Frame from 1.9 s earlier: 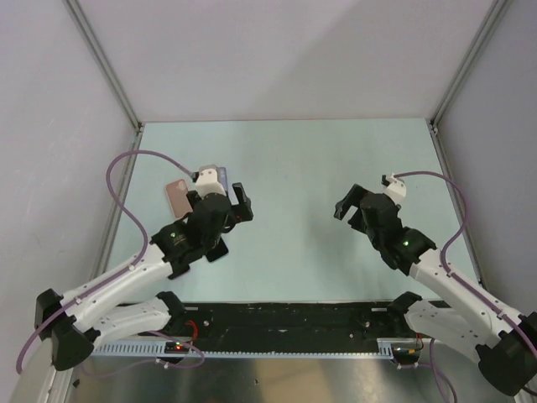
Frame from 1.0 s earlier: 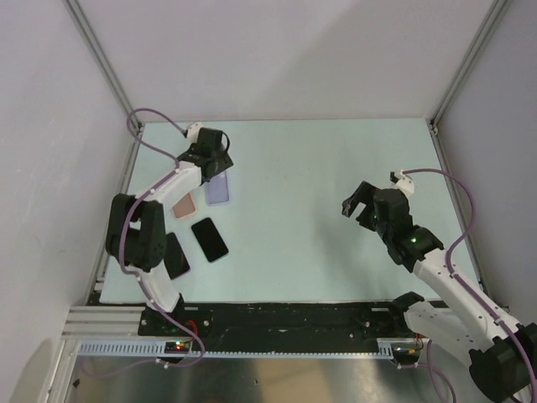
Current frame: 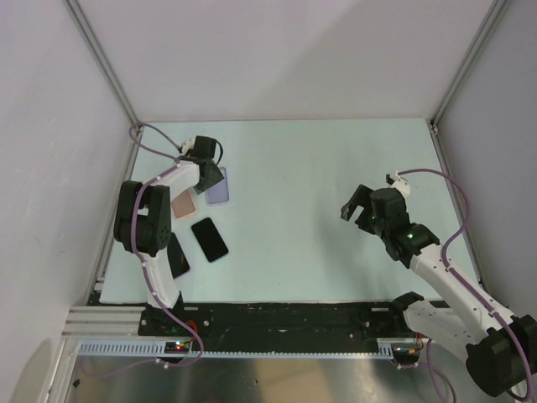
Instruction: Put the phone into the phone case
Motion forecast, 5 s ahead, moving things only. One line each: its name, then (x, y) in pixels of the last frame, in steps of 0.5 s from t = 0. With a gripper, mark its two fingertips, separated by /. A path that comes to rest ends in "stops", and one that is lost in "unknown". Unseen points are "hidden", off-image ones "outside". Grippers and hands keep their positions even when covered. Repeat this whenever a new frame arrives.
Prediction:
lavender phone case: (217, 186) (217, 186) (220, 187) (232, 191) (266, 218) (276, 226) (276, 227) hidden (276, 227) stops
robot's left gripper: (205, 189)/(216, 181) (207, 192)/(215, 185) (206, 197)/(215, 191) (220, 198)/(220, 198) (263, 230)/(263, 230) (264, 241)/(277, 232) (205, 215)/(223, 194) (171, 223)/(190, 200) (156, 223)/(175, 199) stops
robot's right gripper: (344, 208)/(369, 220) (344, 209)/(370, 221) (343, 211)/(369, 222) (342, 212)/(368, 224) (338, 215)/(364, 225) (328, 221)/(354, 228) (278, 232)/(304, 227) (208, 245)/(231, 229) (206, 252)/(227, 235) (204, 256)/(225, 238) (207, 254)/(225, 239)

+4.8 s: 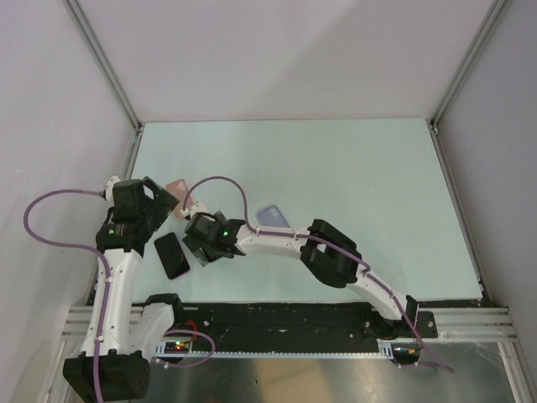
black phone: (210, 239) (223, 237) (236, 235) (244, 231) (258, 225) (273, 227) (278, 228) (278, 228) (279, 228) (281, 228) (280, 233)
robot's left gripper: (155, 223)/(173, 199) (157, 223)/(176, 199) (163, 232)/(182, 209) (169, 231)/(188, 209) (172, 230)/(191, 208) (178, 230)/(198, 210) (198, 228)/(219, 212) (236, 223)/(245, 219) (258, 229)/(261, 227) (264, 228)/(267, 227) (265, 237)/(268, 235)
robot's right gripper: (205, 256)/(225, 239) (213, 252)/(231, 239) (233, 248)/(251, 236) (240, 242)/(259, 230) (252, 236)/(271, 225) (269, 239)/(288, 229) (280, 235)/(295, 230) (288, 219)/(306, 215) (305, 215)/(312, 215) (295, 216)/(302, 216) (288, 219)/(294, 218)

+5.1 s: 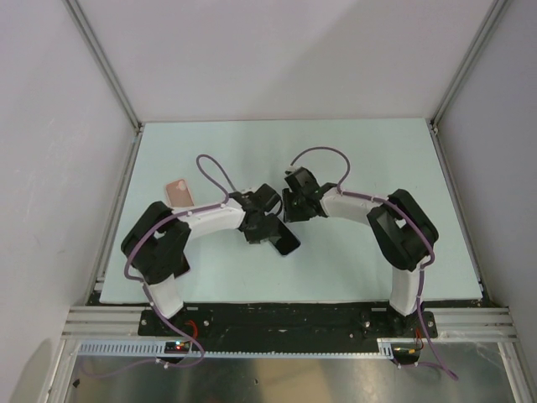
robot's left gripper: (261, 241)/(265, 239) (252, 230)/(260, 227) (236, 222)/(248, 215) (235, 231)/(250, 223) (238, 230)/(250, 223) (250, 229)/(254, 227) (255, 231)/(256, 230) (246, 231)/(252, 228) (245, 231)/(249, 229) (247, 231)/(249, 230) (249, 227)/(251, 226)
robot's right gripper: (283, 221)/(290, 220) (276, 224)/(293, 221) (265, 237)/(286, 223) (266, 245)/(285, 228) stops

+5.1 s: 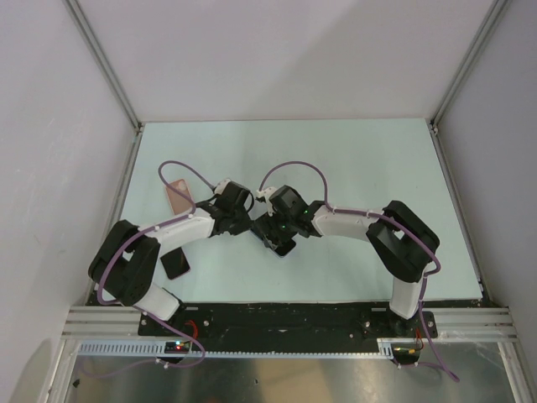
robot's right gripper: (267, 244)/(283, 231) (267, 244)/(284, 231) (265, 239)/(284, 228) (265, 238)/(284, 228) (264, 236)/(284, 226) (263, 235)/(283, 226) (262, 235)/(282, 225) (262, 235)/(282, 225) (262, 235)/(282, 225) (263, 235)/(282, 225) (284, 226)/(306, 220)

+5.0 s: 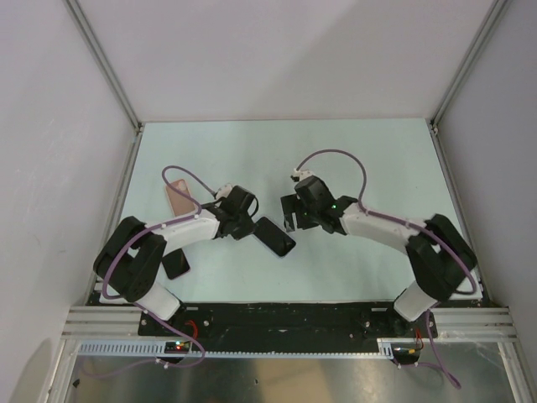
robot's left gripper: (252, 233)/(252, 233) (252, 232)/(252, 232) (252, 232)/(252, 232) (252, 232)/(252, 232) (252, 232)/(252, 232) (252, 232)/(252, 232) (252, 232)/(252, 232) (252, 232)/(252, 232) (252, 231)/(252, 231) (246, 219)/(253, 216) (232, 206)/(235, 204)
robot's right gripper: (285, 225)/(307, 219) (279, 255)/(287, 250) (281, 260)/(286, 257) (280, 259)/(284, 256) (276, 256)/(281, 252) (279, 253)/(280, 252) (279, 254)/(280, 253) (277, 256)/(278, 256) (280, 246)/(283, 245) (267, 227)/(290, 216) (266, 239)/(288, 224)

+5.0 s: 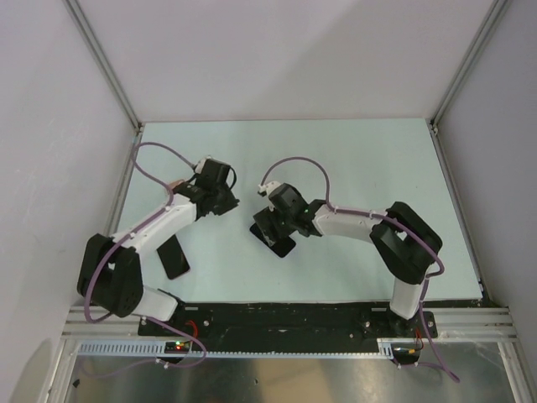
lavender phone case: (273, 238) (273, 238) (273, 238) (273, 238) (273, 238) (273, 238) (276, 235) (290, 226) (306, 213) (316, 212) (316, 212)
black phone: (273, 238) (273, 238) (273, 238) (273, 238) (273, 238) (273, 238) (276, 235) (290, 226) (306, 213) (316, 212) (316, 212)
robot's left gripper: (233, 206)/(236, 205) (237, 226)/(238, 226) (237, 228)/(238, 228) (238, 228)/(238, 228) (238, 229)/(238, 229) (232, 223)/(237, 220) (232, 223)/(237, 220) (225, 214)/(229, 210) (204, 204)/(211, 199) (164, 203)/(177, 192) (165, 212)/(176, 204)
robot's right gripper: (266, 237)/(287, 222) (255, 224)/(276, 210) (253, 226)/(274, 212) (254, 230)/(276, 217) (256, 229)/(278, 218) (259, 235)/(280, 223) (261, 244)/(282, 228) (278, 223)/(303, 215) (297, 207)/(320, 205) (306, 205)/(332, 201) (304, 201)/(330, 197)

